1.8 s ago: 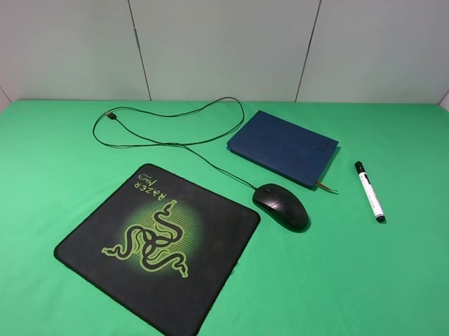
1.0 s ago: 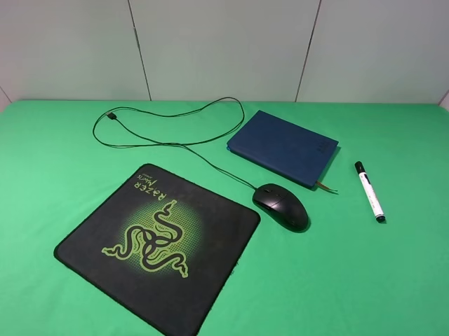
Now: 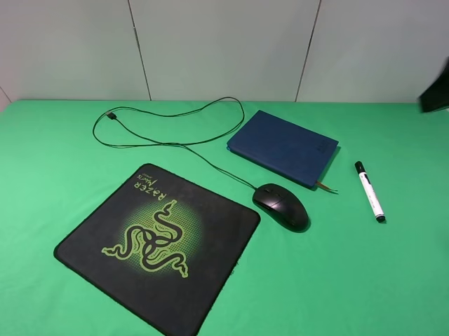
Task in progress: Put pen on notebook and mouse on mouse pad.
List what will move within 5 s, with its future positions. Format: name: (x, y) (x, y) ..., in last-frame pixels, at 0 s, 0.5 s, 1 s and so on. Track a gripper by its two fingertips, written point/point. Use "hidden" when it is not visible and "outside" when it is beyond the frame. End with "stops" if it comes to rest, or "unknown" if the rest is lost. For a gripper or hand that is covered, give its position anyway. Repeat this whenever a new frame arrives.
white marker pen with black cap: (370, 192) (370, 192) (370, 192) (370, 192) (369, 192) (366, 191) (371, 189) (376, 170) (348, 145) (307, 133) (291, 132)
black robot gripper: (422, 107)/(448, 100) (348, 173)/(401, 165) (346, 187)/(396, 181) (345, 196)/(393, 191) (346, 198)/(387, 195) (362, 198)/(373, 196) (367, 198)/(378, 196) (371, 178)/(383, 176) (344, 152)/(356, 149) (305, 140)/(315, 135) (289, 139)/(299, 134)

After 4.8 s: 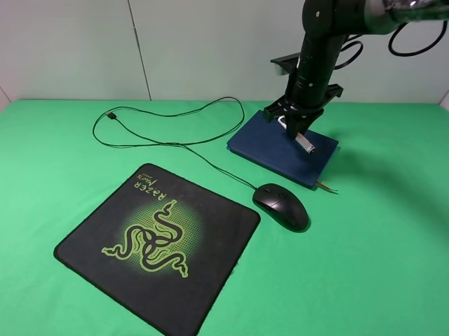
white marker pen with black cap: (293, 131) (288, 133) (283, 135) (280, 141) (281, 145) stops
black robot gripper: (291, 138)/(301, 134) (286, 140)/(296, 135) (281, 141)/(291, 137) (277, 148)/(287, 143) (272, 152)/(292, 144) (265, 157)/(298, 141) (265, 126)/(307, 111) (281, 106)/(326, 93) (290, 146)/(336, 128) (279, 187)/(323, 160) (268, 216)/(309, 185)

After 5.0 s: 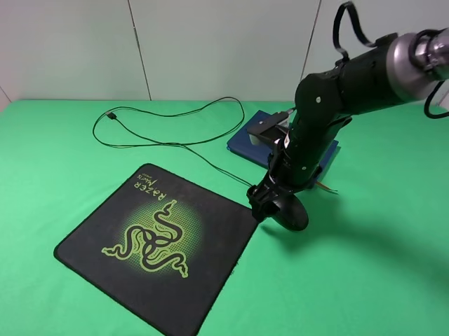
black wired mouse: (281, 207) (281, 208) (278, 210) (279, 194) (234, 195) (183, 218) (155, 239) (159, 247) (161, 249) stops
black robot gripper: (268, 216)/(309, 185) (265, 223)/(306, 191) (266, 220)/(293, 197) (264, 205)/(293, 183) (216, 208)/(248, 184) (165, 232)/(198, 206) (138, 255)/(172, 225) (142, 263)/(175, 233) (135, 274)/(187, 224) (137, 265)/(189, 212) (160, 226)/(215, 175)

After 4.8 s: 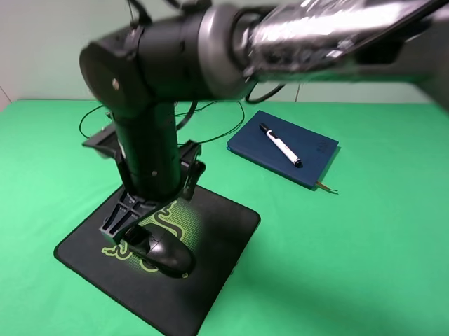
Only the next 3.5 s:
black robot gripper: (138, 251)/(191, 197) (195, 190)/(250, 143) (298, 172)/(352, 133) (402, 179)/(435, 146) outside outside outside outside

